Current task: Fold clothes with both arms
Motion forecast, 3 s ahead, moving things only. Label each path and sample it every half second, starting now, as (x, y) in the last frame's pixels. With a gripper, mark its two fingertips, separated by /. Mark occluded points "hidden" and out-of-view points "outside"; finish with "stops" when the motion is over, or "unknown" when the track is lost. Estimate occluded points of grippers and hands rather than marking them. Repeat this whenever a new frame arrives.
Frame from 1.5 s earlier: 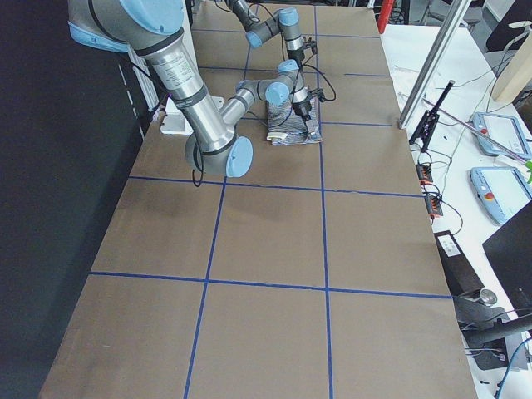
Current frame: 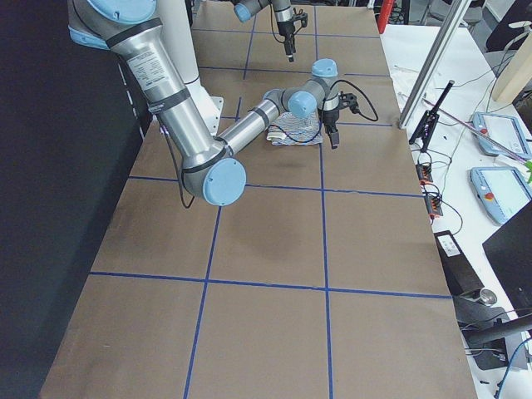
robot's left gripper: (293, 56)/(291, 64) (298, 23)/(293, 33) outside/(297, 3) outside outside stops
robot's right gripper: (328, 134)/(334, 149) (319, 168)/(328, 186) (289, 224)/(294, 247) (263, 245)/(260, 272) (260, 243)/(257, 271) (259, 248)/(254, 276) (258, 253)/(254, 281)

